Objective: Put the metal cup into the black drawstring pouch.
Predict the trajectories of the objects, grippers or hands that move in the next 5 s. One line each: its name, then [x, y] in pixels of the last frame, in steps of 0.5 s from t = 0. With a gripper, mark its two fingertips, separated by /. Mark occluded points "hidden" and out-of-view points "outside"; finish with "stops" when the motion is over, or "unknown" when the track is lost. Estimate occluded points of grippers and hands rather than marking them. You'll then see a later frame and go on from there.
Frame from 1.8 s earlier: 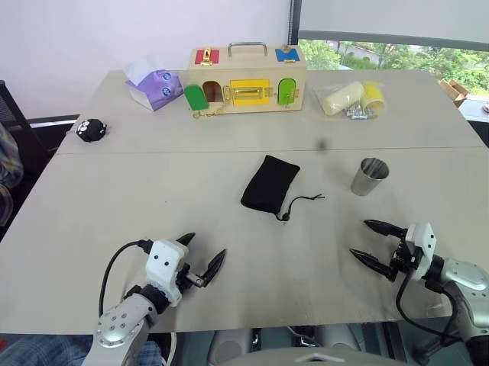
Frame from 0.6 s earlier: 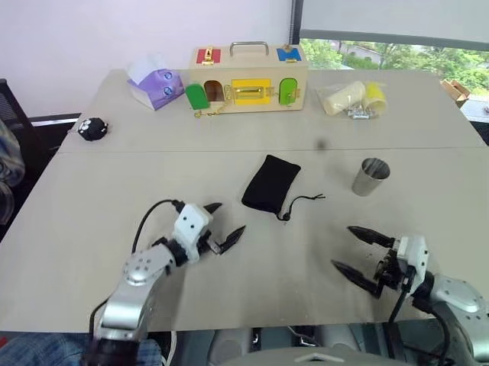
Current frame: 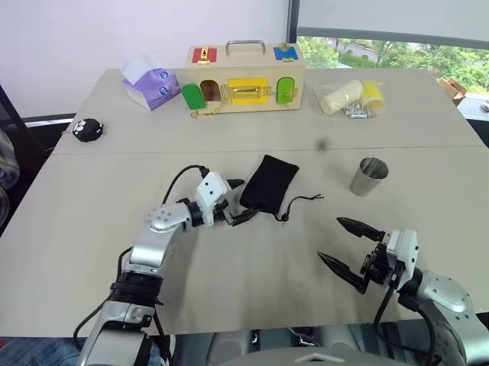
black drawstring pouch: [270, 185] [270, 183] [268, 172] [267, 170] [275, 165] [277, 162] [268, 154] [264, 146] [266, 148] [267, 150] [267, 152]
metal cup: [370, 176] [370, 176] [370, 176] [371, 179] [328, 178] [297, 173] [288, 168] [281, 161] [283, 158] stops
left gripper: [244, 181]/[261, 209] [254, 192]/[258, 197] [257, 178]/[261, 182] [259, 174]/[262, 178] [266, 165]/[269, 170] [271, 160]/[275, 165] [276, 158]/[280, 162] [279, 155]/[282, 158] [276, 152]/[279, 156] stops
right gripper: [336, 218]/[317, 252] [338, 219]/[319, 252] [368, 161]/[345, 192] [366, 175]/[355, 191] [322, 181]/[315, 189] [291, 176]/[284, 182] [281, 170]/[276, 175] [275, 162]/[271, 167] [280, 157]/[275, 161] [285, 151]/[279, 154] [274, 161]/[268, 166]

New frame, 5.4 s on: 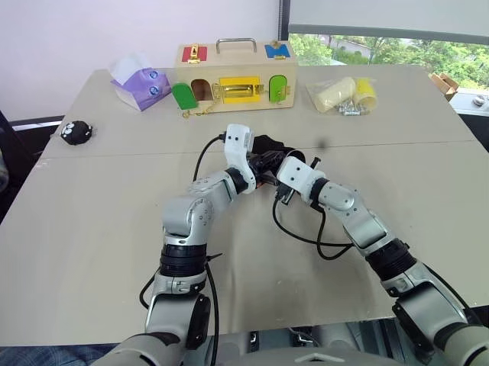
black drawstring pouch: [267, 153] [267, 154] [267, 156] [267, 156] [268, 154] [269, 154] [271, 155] [281, 152] [283, 154] [285, 156] [286, 157]
right gripper: [267, 170]/[261, 176] [268, 170]/[261, 179] [275, 169]/[268, 179] [271, 170]/[266, 174] [263, 169]/[259, 172] [264, 169]/[260, 172] [266, 168]/[263, 171] [282, 158]/[278, 162] [304, 157]/[293, 166] [327, 155]/[309, 169] [345, 158]/[325, 172]

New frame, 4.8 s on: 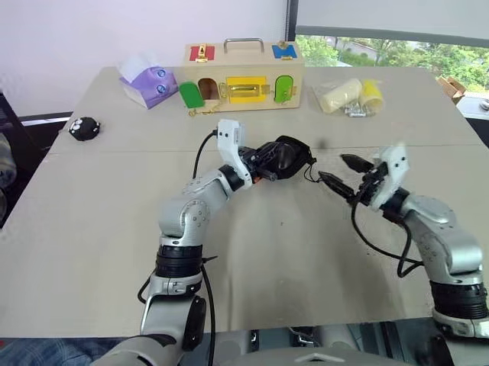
black drawstring pouch: [286, 157] [286, 157] [286, 156] [282, 155] [327, 162] [288, 164] [319, 182] [287, 165] [287, 167] [291, 165] [300, 166]
metal cup: [283, 156] [283, 156] [283, 156] [281, 155] hidden [287, 168] [317, 185] hidden hidden hidden hidden
left gripper: [277, 143]/[280, 146] [276, 142]/[280, 145] [276, 140]/[280, 144] [276, 138]/[280, 142] [283, 133]/[299, 140] [305, 104]/[324, 118] [304, 112]/[322, 127] [312, 111]/[328, 127] [310, 109]/[324, 120] [308, 126]/[317, 135] [290, 156]/[304, 175]
right gripper: [340, 155]/[318, 172] [333, 161]/[317, 173] [312, 167]/[306, 173] [325, 115]/[321, 118] [315, 56]/[311, 61] [300, 68]/[296, 73] [302, 66]/[299, 72] [306, 72]/[302, 76] [297, 72]/[293, 76] [310, 51]/[306, 54] [357, 0]/[351, 0]

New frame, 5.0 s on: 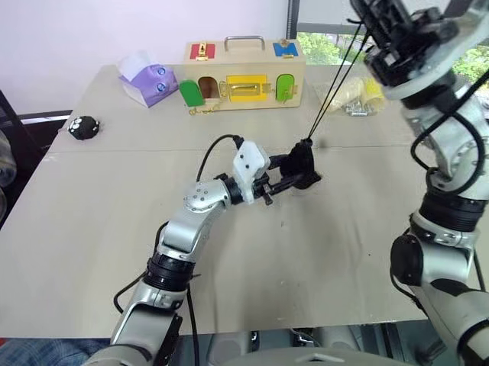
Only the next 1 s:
black drawstring pouch: [300, 166] [341, 180] [270, 244]
left gripper: [290, 156]/[304, 175] [253, 151]/[276, 174] [210, 185]/[233, 204]
right gripper: [357, 0]/[351, 0] [365, 0]/[359, 0] [331, 118]/[321, 124]

